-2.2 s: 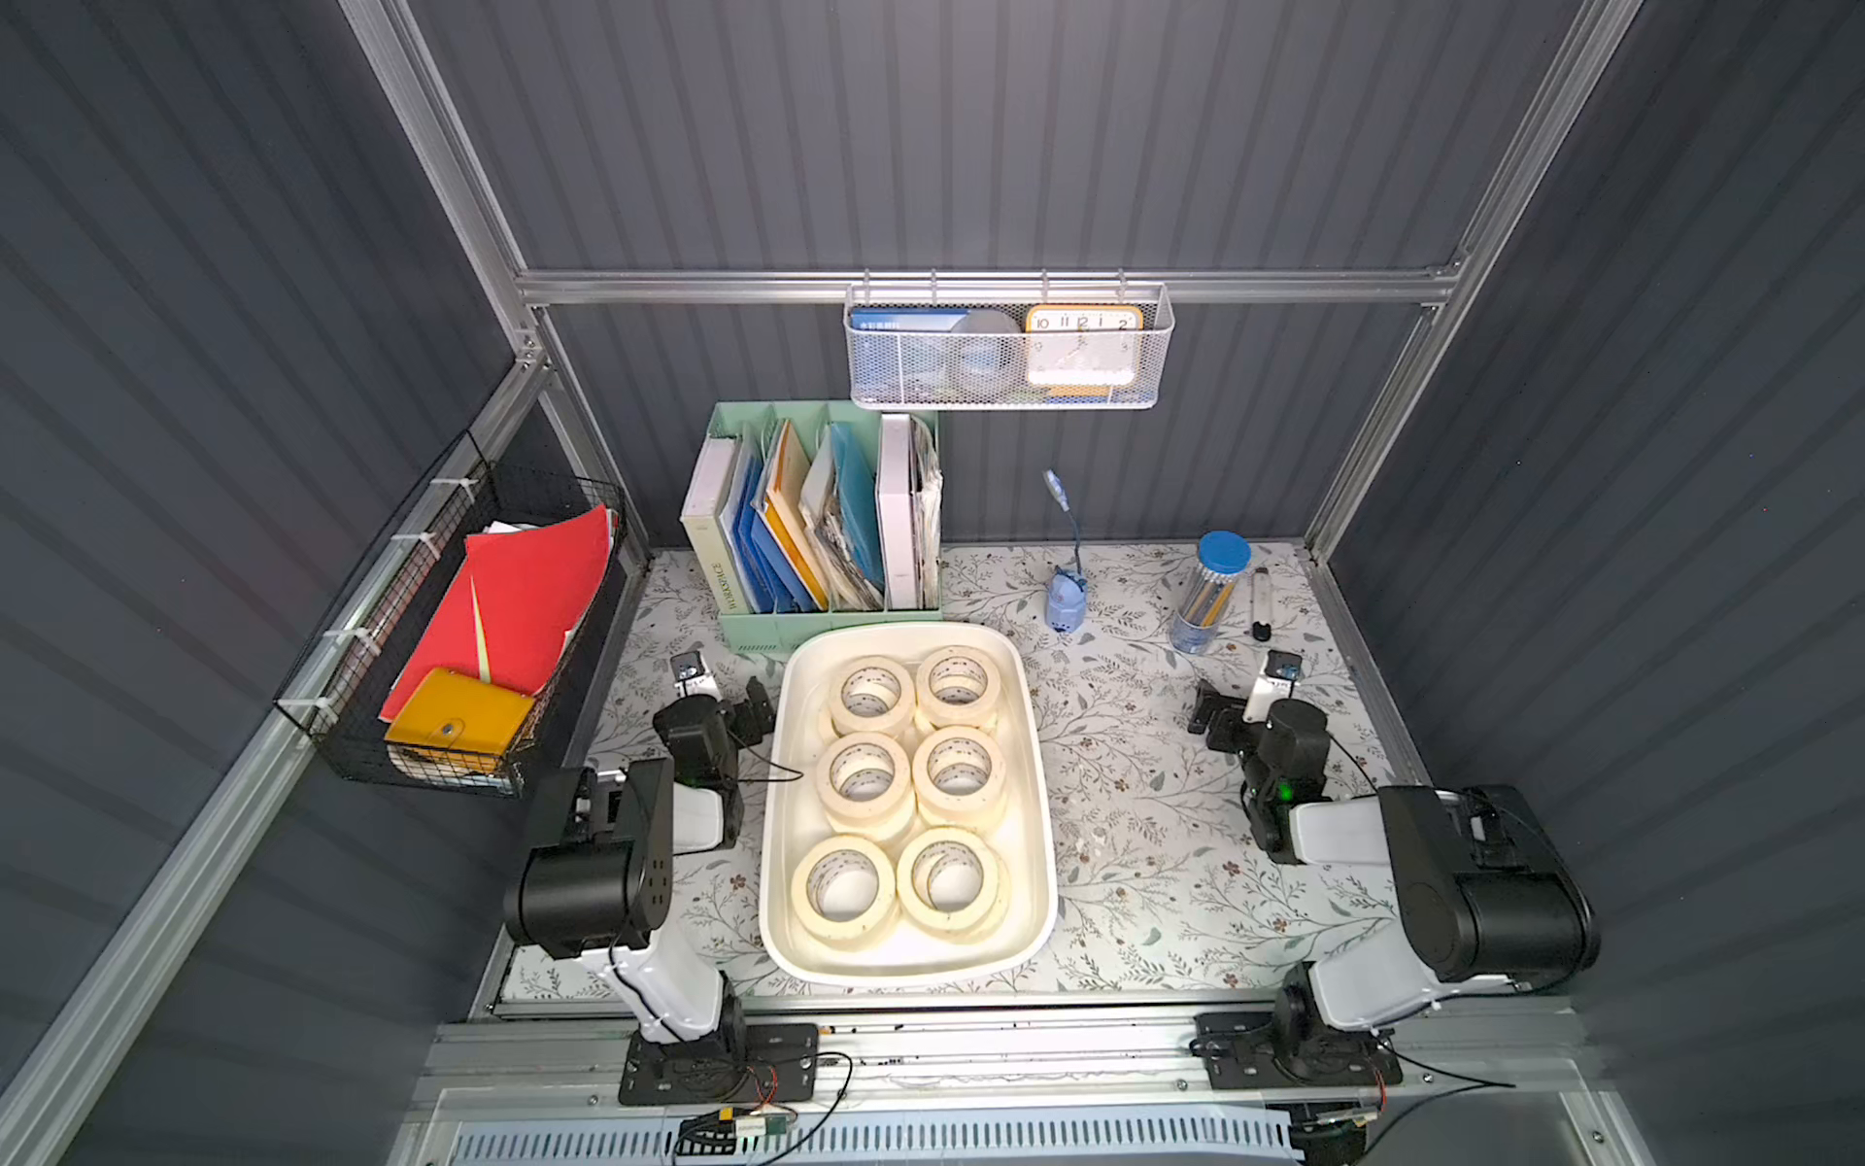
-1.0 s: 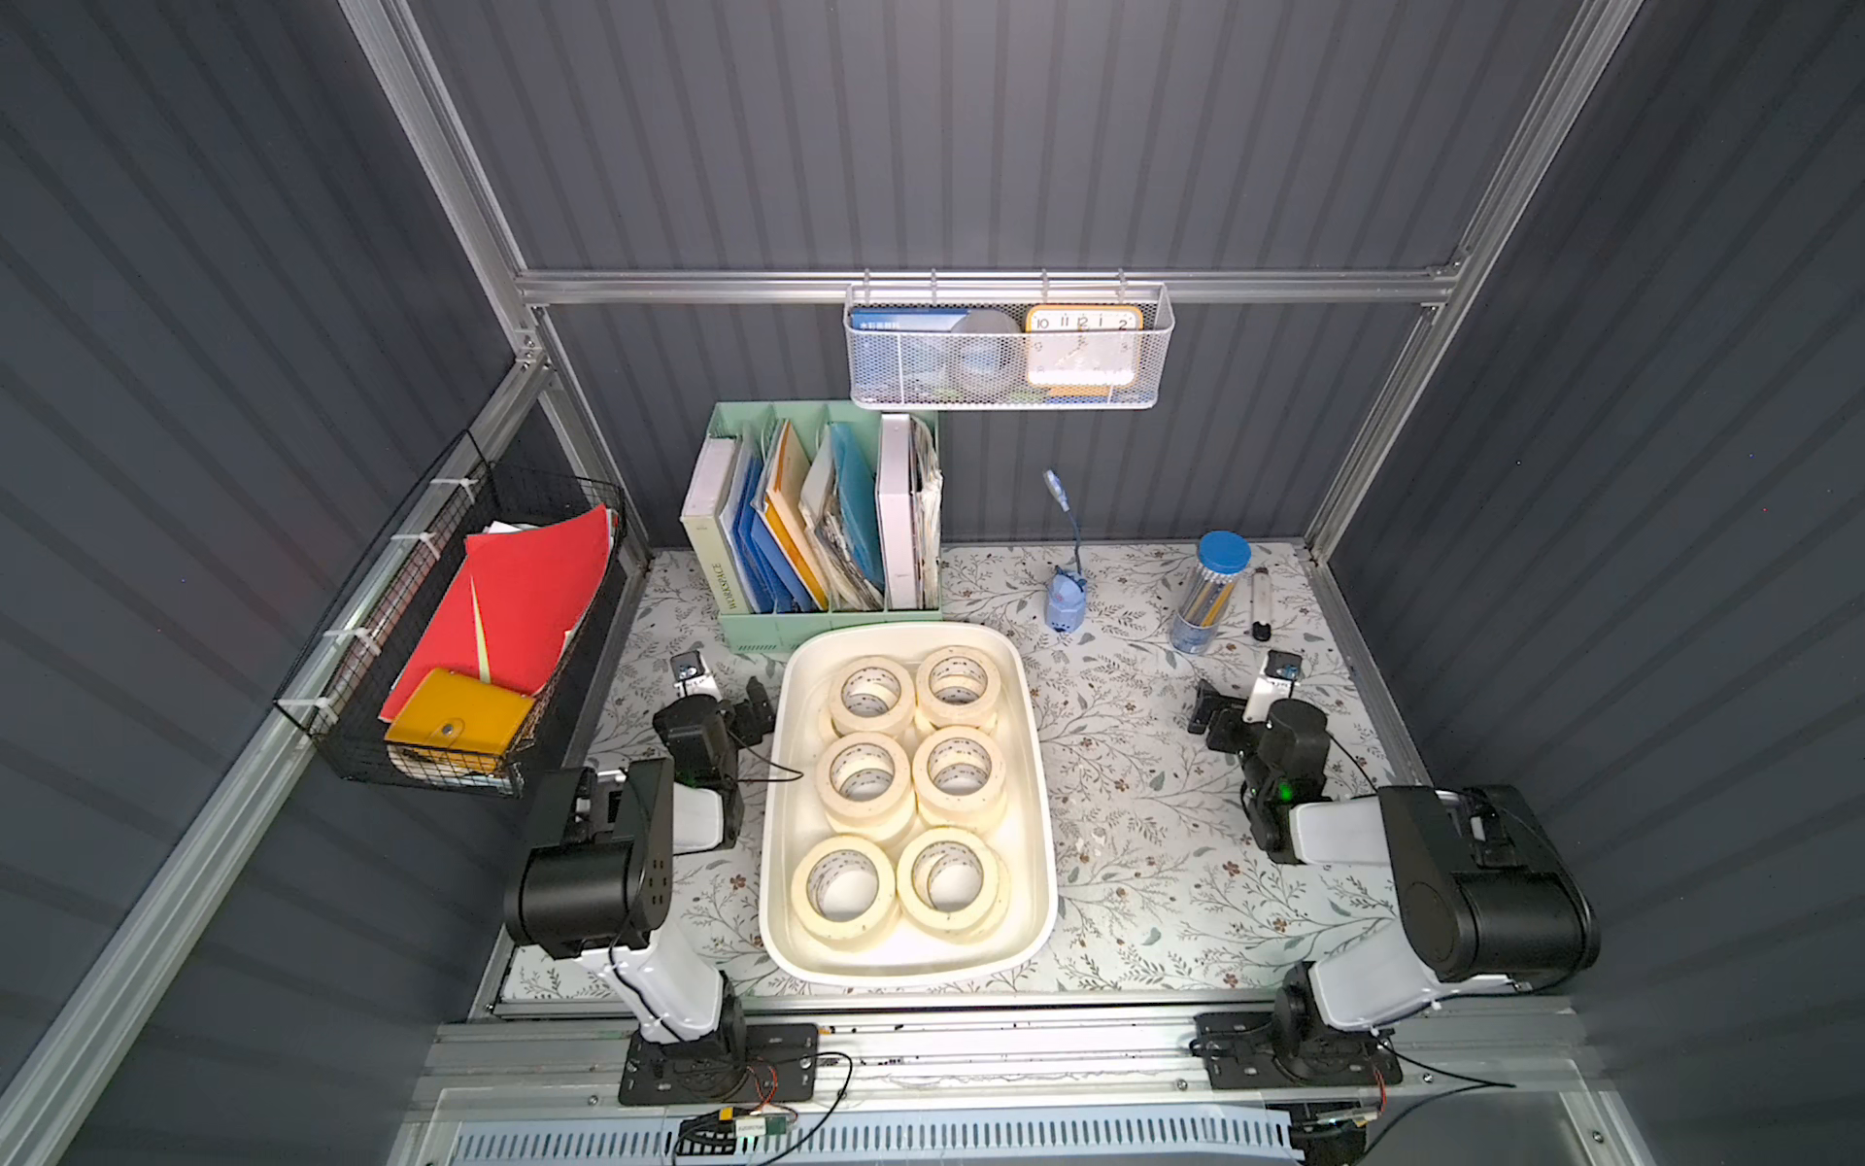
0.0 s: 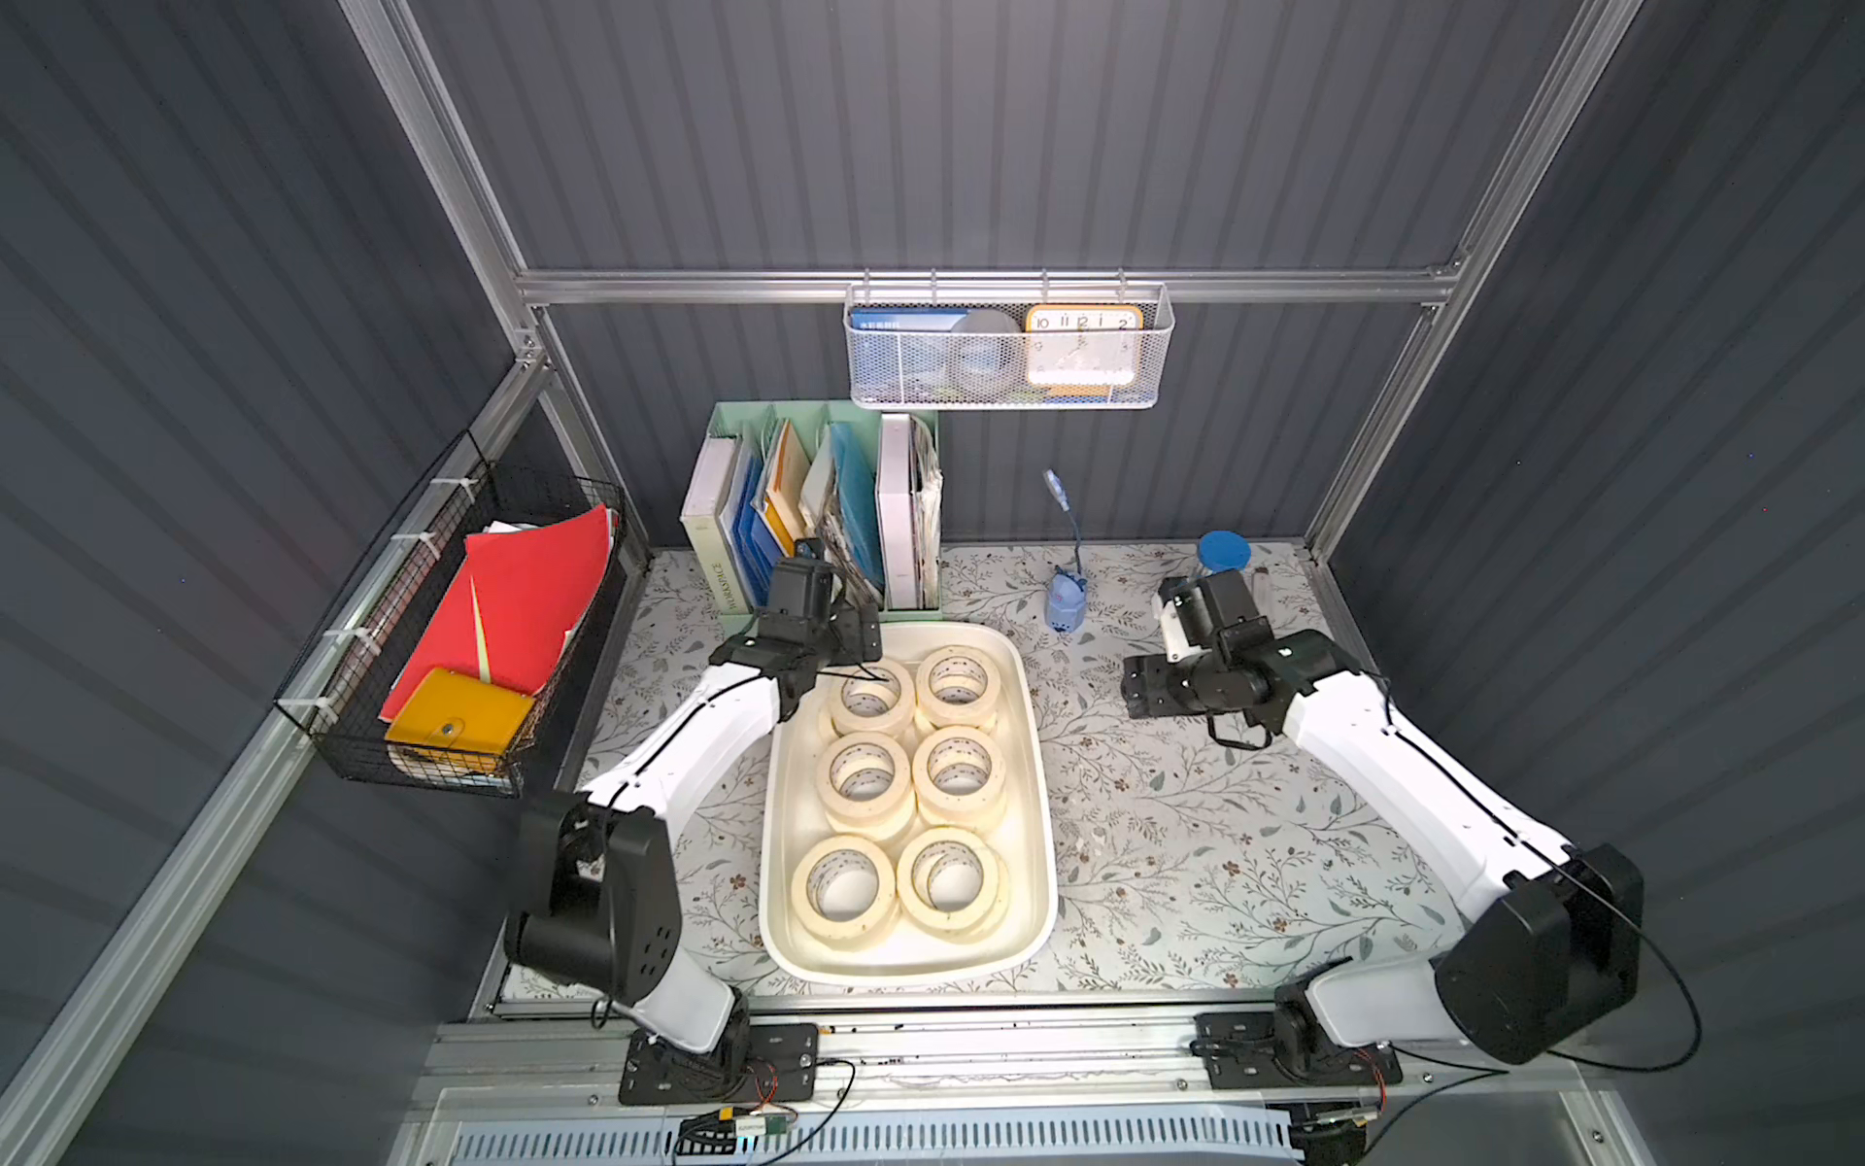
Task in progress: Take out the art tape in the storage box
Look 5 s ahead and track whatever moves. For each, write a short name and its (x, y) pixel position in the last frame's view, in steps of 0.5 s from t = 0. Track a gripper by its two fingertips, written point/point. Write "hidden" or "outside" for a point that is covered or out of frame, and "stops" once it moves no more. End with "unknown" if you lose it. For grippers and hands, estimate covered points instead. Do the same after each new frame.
cream masking tape roll: (871, 694) (871, 694) (863, 678) (892, 656) (929, 647) (940, 650) (1046, 668) (1209, 700) (1283, 715) (1308, 699) (1308, 694)
robot's left gripper: (800, 620)/(866, 616) (800, 682)/(849, 671) (820, 686)/(836, 682) (853, 643)/(871, 642) (884, 642)/(901, 642) (889, 643)/(912, 642) (888, 594)/(959, 596) (860, 614)/(919, 607) (859, 640)/(915, 634) (863, 648)/(919, 645) (877, 646)/(933, 643)
robot's right gripper: (1125, 689)/(1183, 682) (1112, 733)/(1169, 726) (1113, 735)/(1166, 727) (999, 667)/(1047, 659) (945, 663)/(989, 657) (967, 651)/(974, 651) (1024, 659)/(1037, 658) (1244, 714)/(1260, 718) (1335, 732)/(1349, 740) (1333, 716)/(1346, 724) (1323, 695)/(1374, 726)

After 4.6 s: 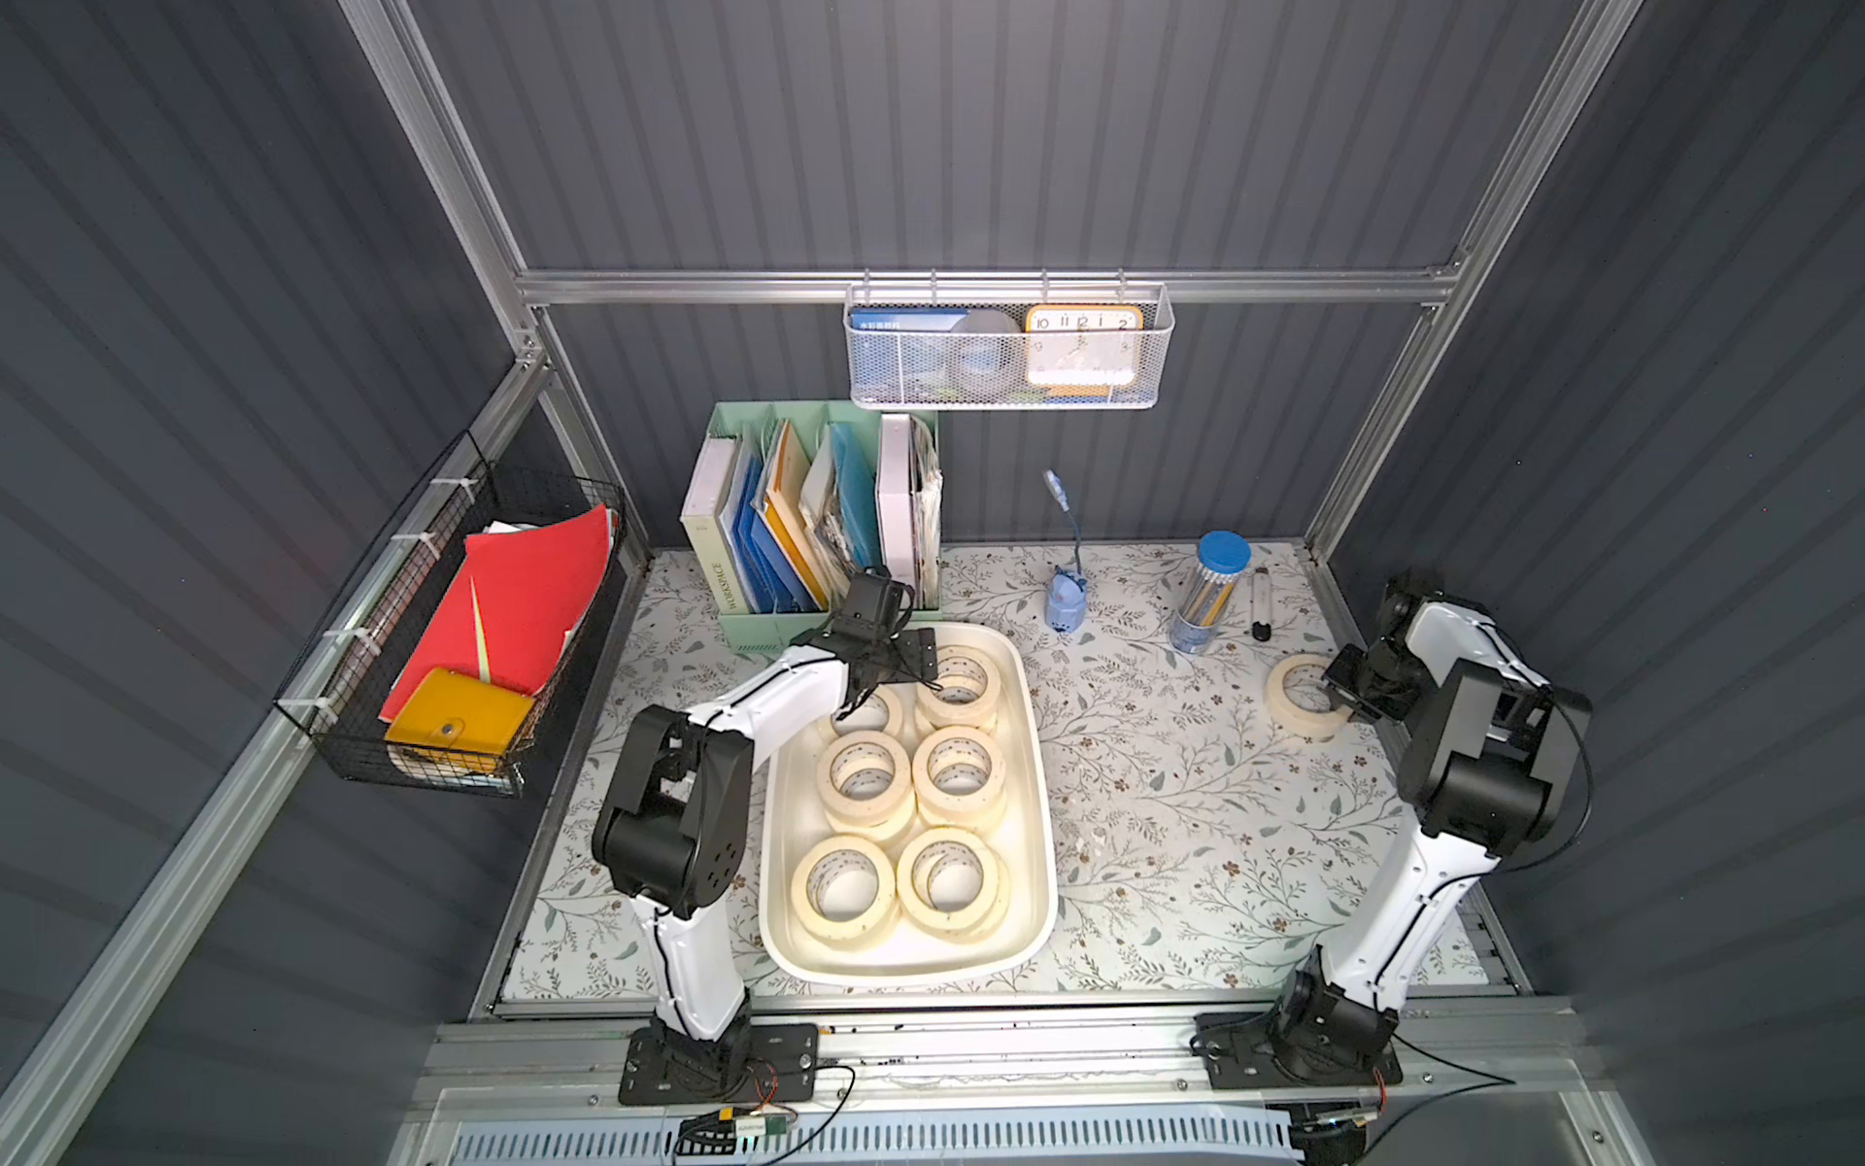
cream masking tape roll: (959, 685) (959, 685) (959, 685) (951, 677) (972, 674) (979, 667) (1070, 647) (1166, 674) (1202, 698) (1216, 695) (1221, 694)
robot's left gripper: (867, 650)/(923, 647) (881, 655)/(936, 653) (905, 673)/(929, 672) (905, 664)/(920, 664) (931, 657)/(946, 658) (933, 647)/(951, 648) (902, 616)/(972, 625) (834, 692)/(900, 684) (803, 728)/(865, 707) (794, 745)/(858, 724) (798, 754)/(857, 735)
robot's right gripper: (1334, 709)/(1346, 716) (1320, 687)/(1373, 718) (1163, 717)/(1217, 731) (1069, 670)/(1120, 675) (989, 660)/(1033, 662) (1005, 673)/(1009, 673) (1058, 654)/(1071, 656) (1209, 709)/(1224, 713) (1226, 712)/(1240, 717) (1244, 708)/(1257, 714) (1188, 674)/(1236, 688)

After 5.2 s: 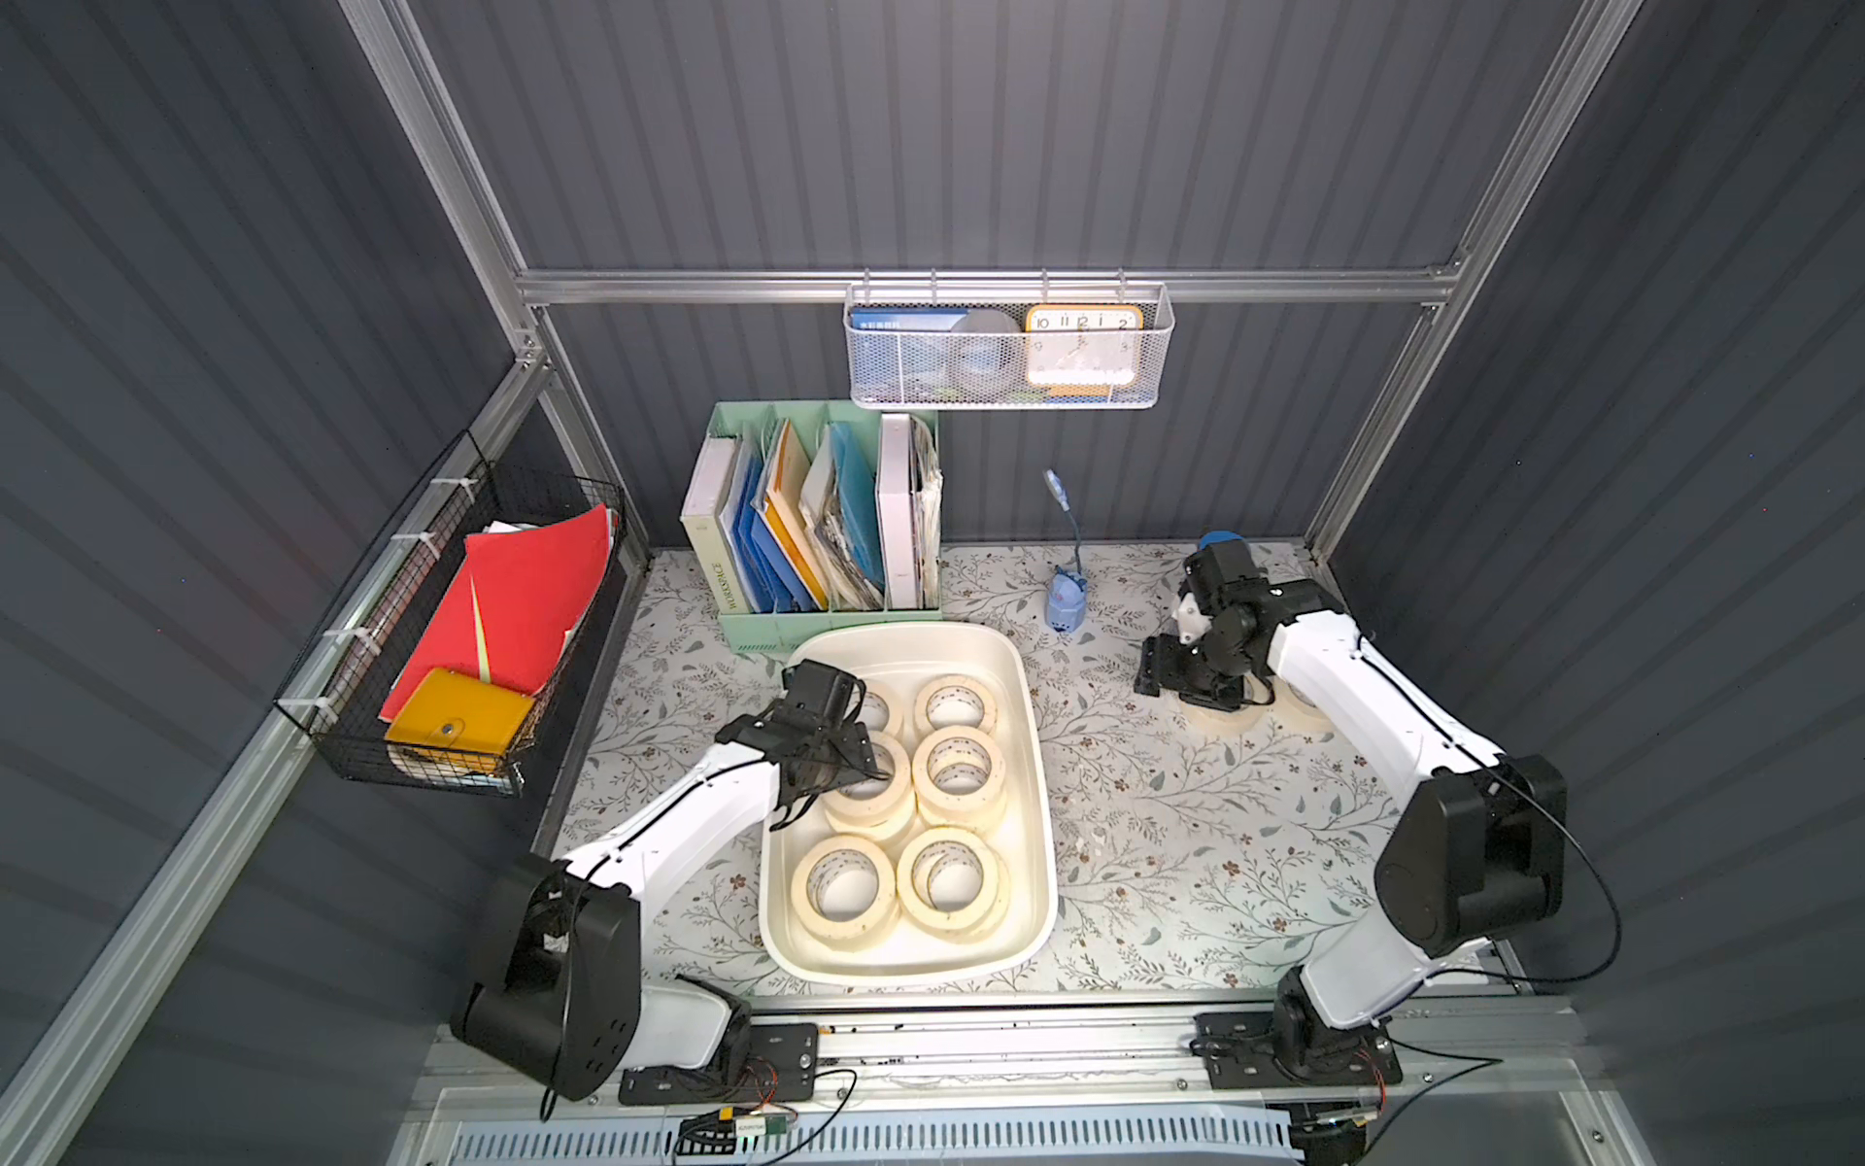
cream masking tape roll: (863, 778) (863, 771) (881, 693) (929, 686) (956, 677) (1001, 671) (1111, 675) (1137, 680) stops
robot's left gripper: (804, 766)/(858, 749) (820, 770)/(836, 765) (838, 686)/(854, 683) (892, 684)/(908, 682) (905, 679)/(922, 677) (899, 651)/(969, 642) (853, 673)/(920, 661) (864, 723)/(925, 716) (869, 723)/(930, 715) (877, 726)/(937, 719) (894, 738)/(944, 733)
robot's right gripper: (1138, 688)/(1187, 696) (1082, 740)/(1132, 741) (995, 700)/(1043, 696) (953, 699)/(997, 696) (981, 687)/(988, 687) (1032, 664)/(1043, 665) (1166, 670)/(1178, 673) (1164, 684)/(1175, 687) (1166, 686)/(1176, 689) (1157, 654)/(1183, 660) (1105, 709)/(1136, 710)

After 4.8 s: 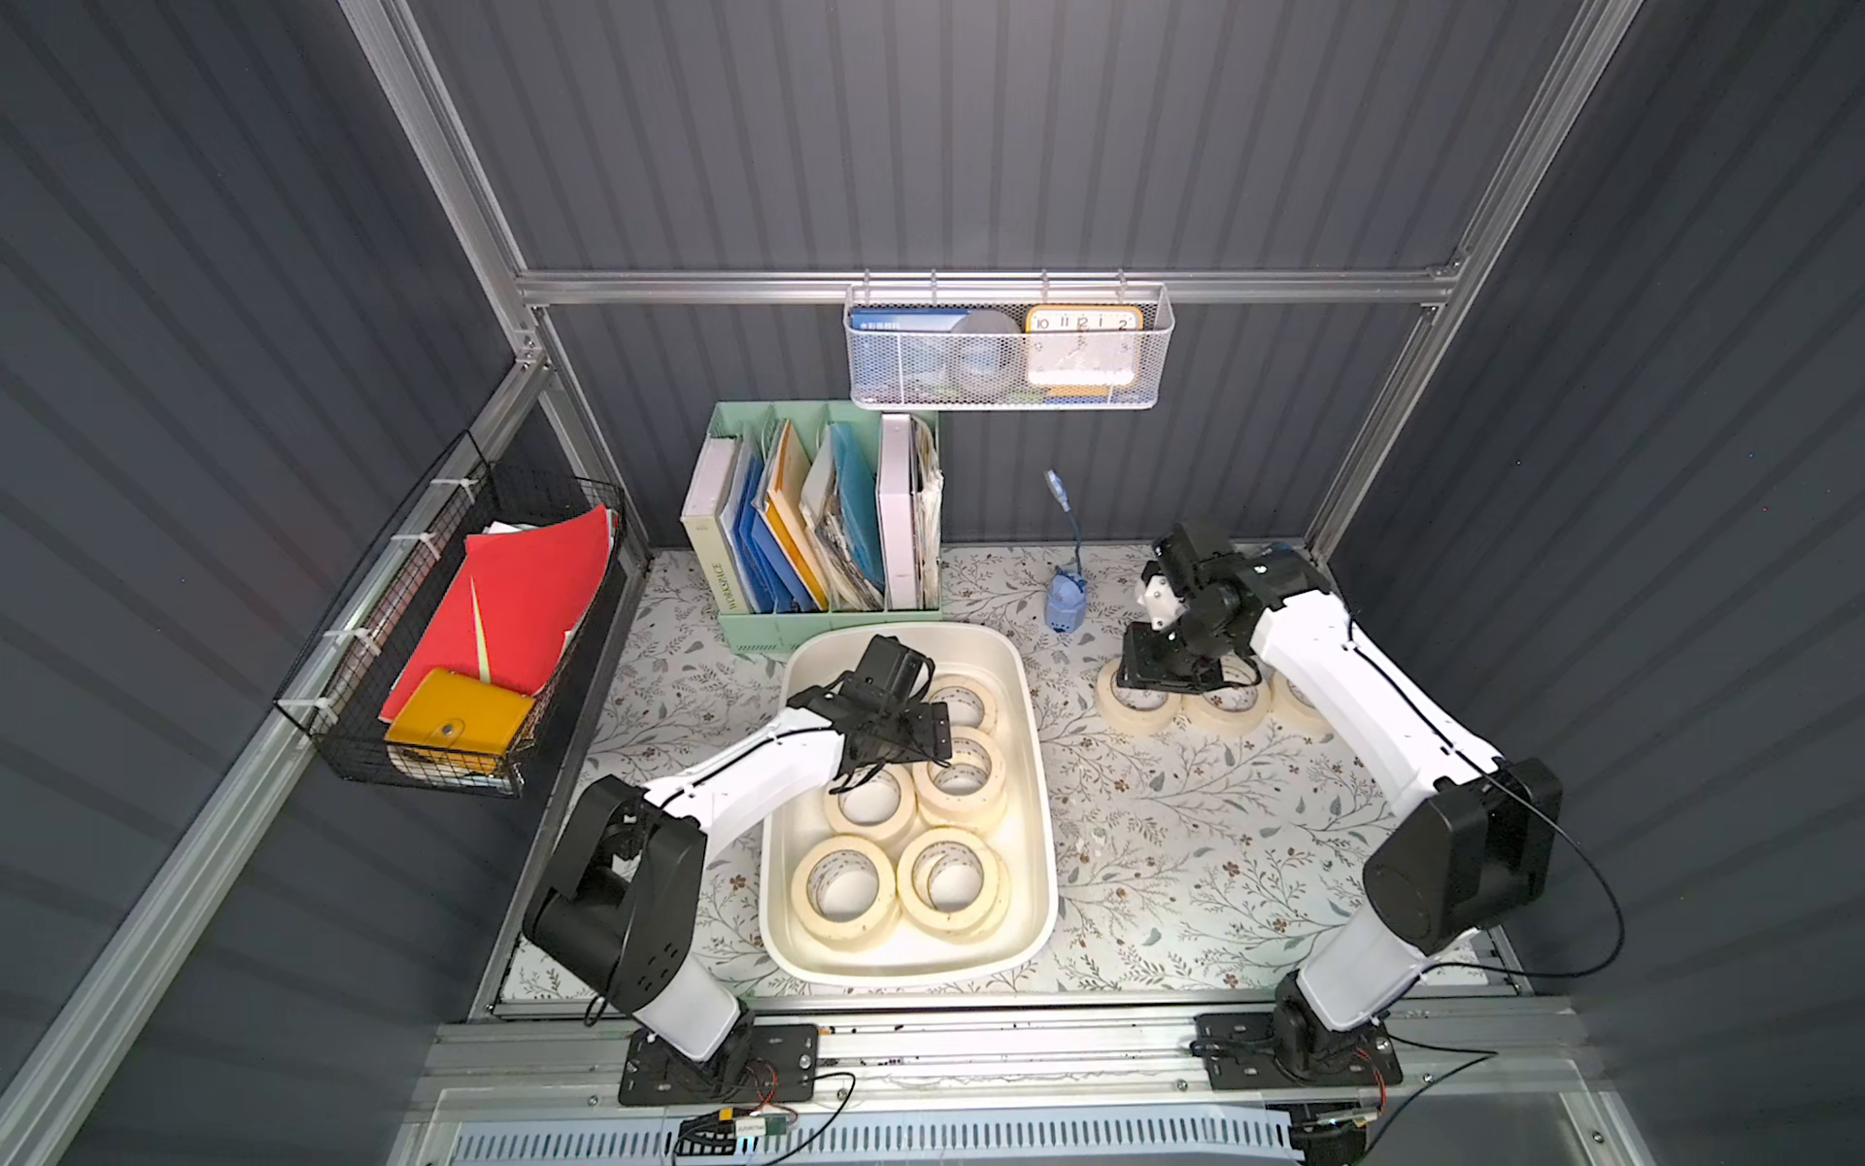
cream masking tape roll: (959, 772) (959, 772) (958, 770) (953, 754) (956, 729) (956, 721) (1007, 690) (1089, 659) (1083, 678) (1052, 688) (1052, 692)
robot's left gripper: (885, 733)/(942, 726) (889, 747)/(949, 741) (897, 760)/(936, 755) (911, 745)/(928, 743) (915, 725)/(931, 724) (906, 724)/(922, 723) (876, 666)/(945, 657) (868, 678)/(938, 668) stops
robot's right gripper: (1120, 681)/(1150, 682) (1102, 724)/(1133, 724) (1090, 733)/(1120, 732) (1025, 722)/(1057, 718) (965, 713)/(998, 709) (973, 721)/(988, 718) (1000, 695)/(1015, 694) (1148, 660)/(1164, 662) (1105, 675)/(1119, 675) (1073, 681)/(1087, 680) (1073, 683)/(1087, 682)

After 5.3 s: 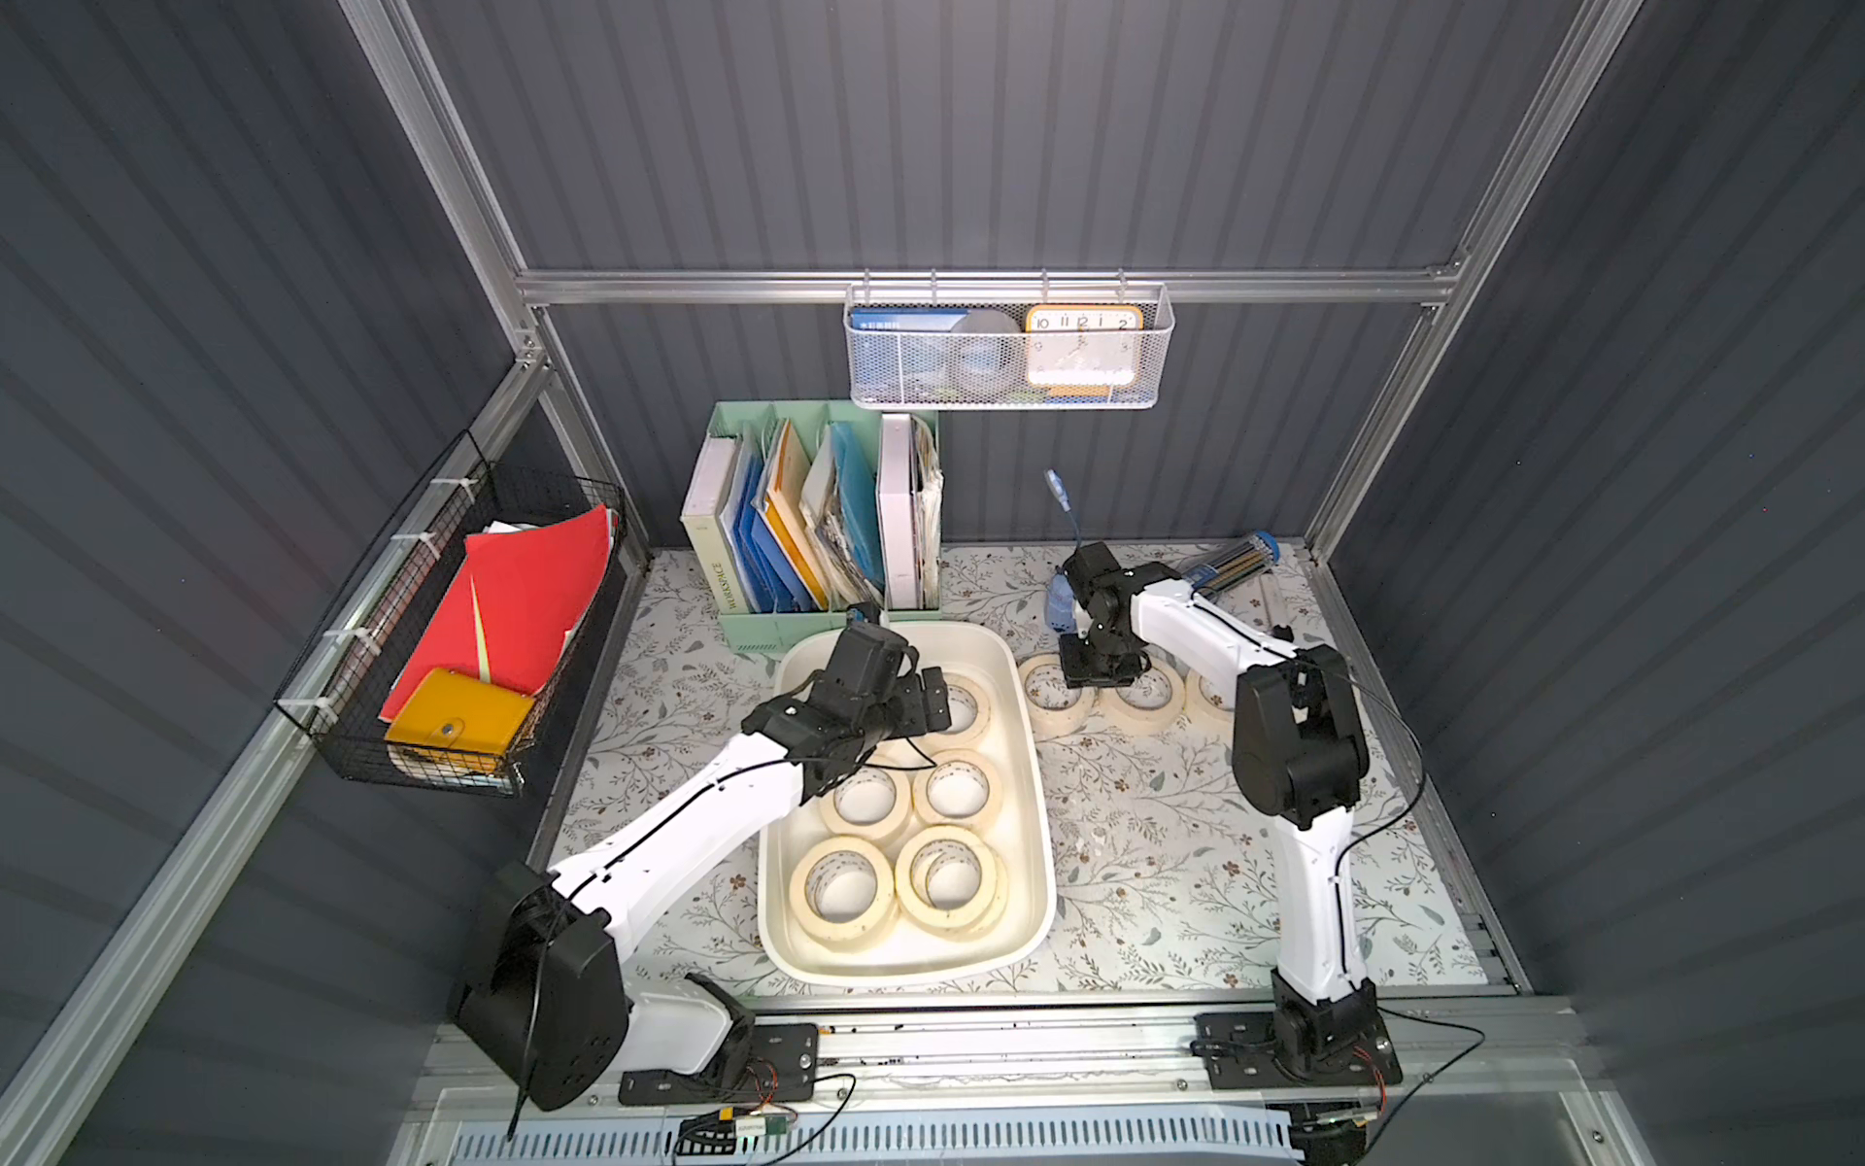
cream masking tape roll: (950, 711) (950, 711) (950, 711) (949, 711) (948, 710) (950, 698) (951, 668) (959, 668) (975, 670) (1094, 683) (1288, 767)
robot's left gripper: (873, 694)/(941, 684) (879, 704)/(943, 694) (871, 691)/(923, 683) (887, 675)/(933, 677) (904, 687)/(930, 691) (904, 692)/(918, 695) (911, 650)/(927, 653) (914, 658)/(930, 660) (897, 648)/(961, 656) (840, 664)/(901, 653) (831, 693)/(888, 675)
robot's right gripper: (1070, 685)/(1097, 683) (1068, 647)/(1103, 645) (1068, 707)/(1103, 702) (1071, 714)/(1106, 709) (1071, 717)/(1107, 712) (1065, 717)/(1100, 713) (986, 692)/(1020, 688) (972, 689)/(1001, 686) (988, 682)/(1000, 681) (1132, 678)/(1146, 678) (1326, 795)/(1341, 804)

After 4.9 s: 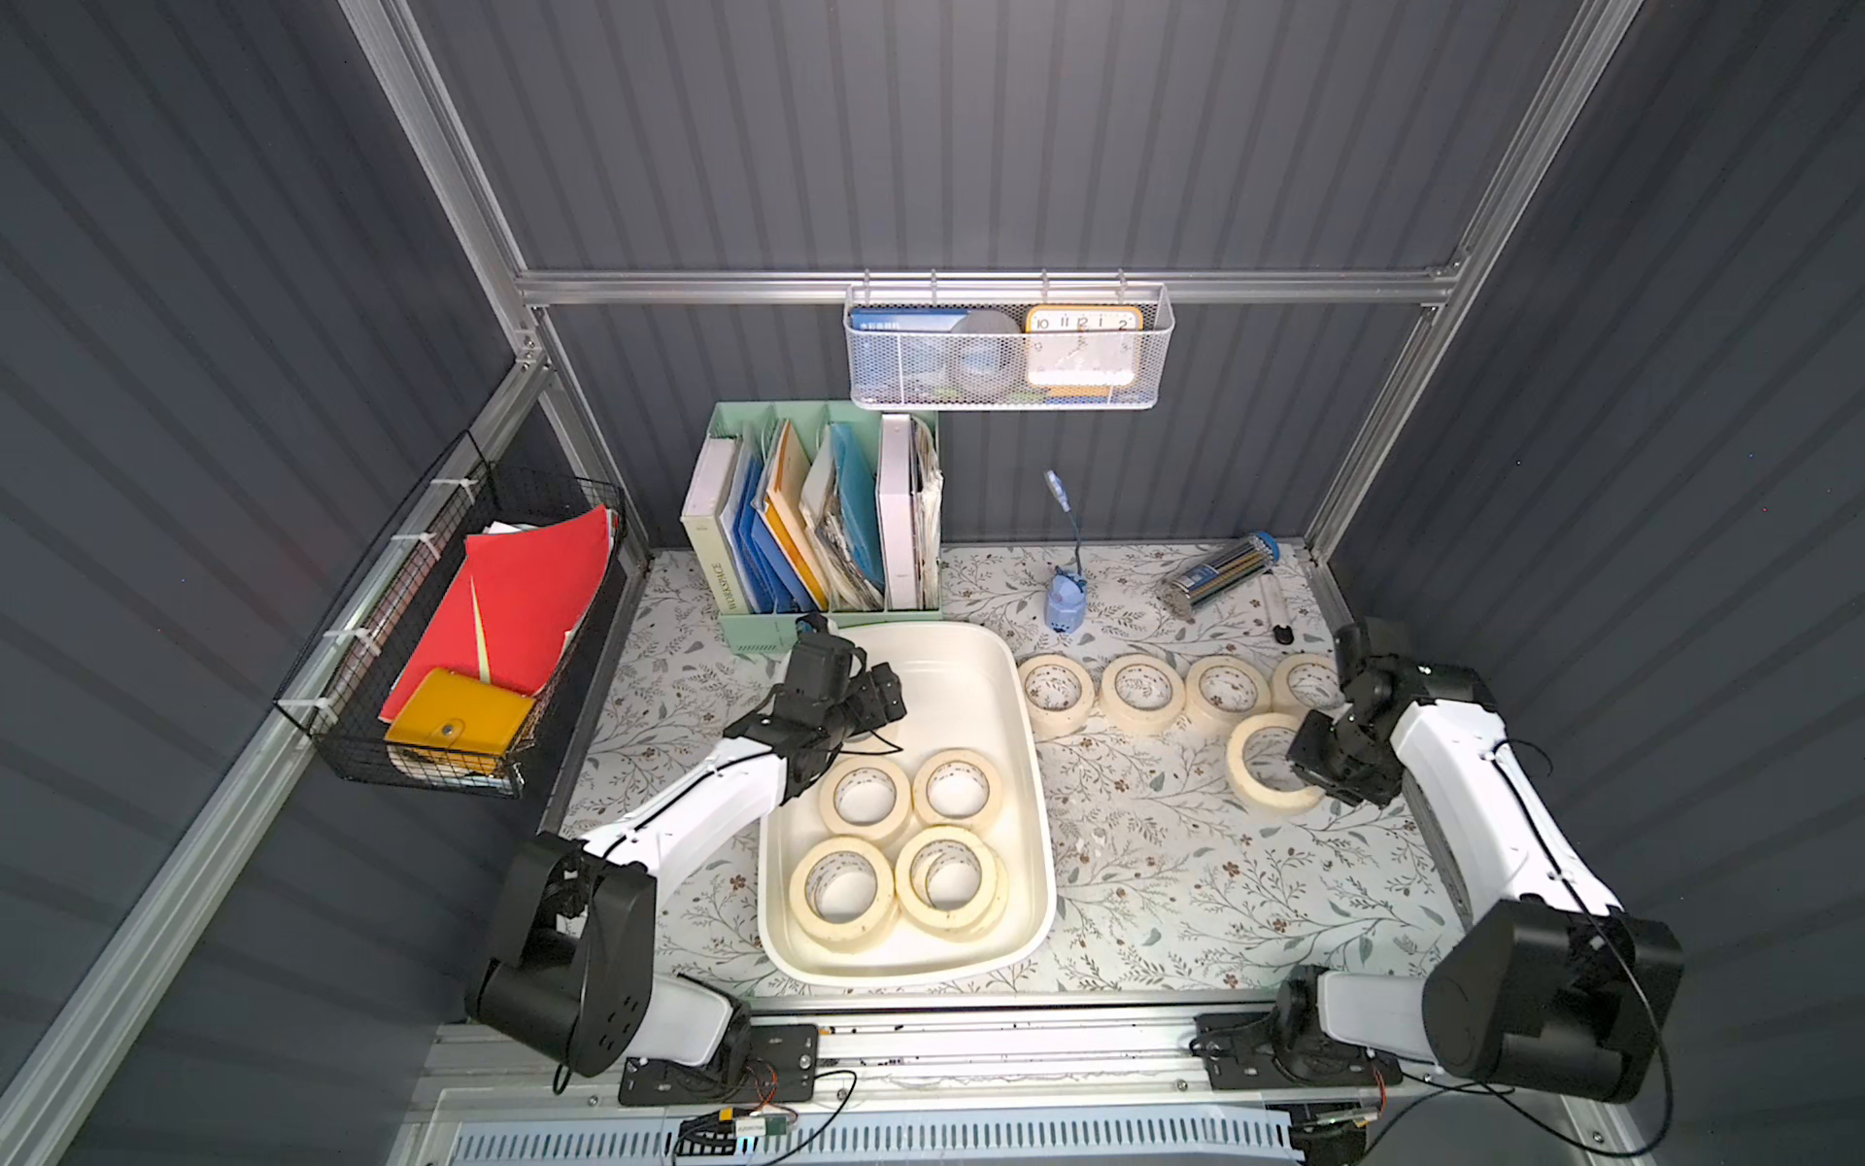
cream masking tape roll: (1273, 761) (1337, 785) (1332, 769) stops
cream masking tape roll: (857, 717) (857, 717) (857, 717) (857, 717) (857, 717) (858, 717) (871, 710) (901, 683) (938, 682) (960, 674) (985, 668)
robot's left gripper: (837, 694)/(893, 676) (821, 696)/(878, 679) (819, 692)/(876, 674) (818, 695)/(873, 679) (798, 701)/(848, 682) (804, 732)/(850, 716) (818, 719)/(838, 713) (866, 684)/(883, 682) (895, 673)/(913, 671) (901, 667)/(929, 664) (864, 635)/(928, 631)
robot's right gripper: (1307, 779)/(1322, 786) (1365, 811)/(1377, 823) (1356, 791)/(1368, 802) (1337, 734)/(1387, 768) (1202, 722)/(1257, 733) (1188, 718)/(1243, 727) (1144, 724)/(1197, 729) (1004, 653)/(1044, 654) (959, 687)/(997, 687) (977, 684)/(986, 684) (1034, 668)/(1048, 668)

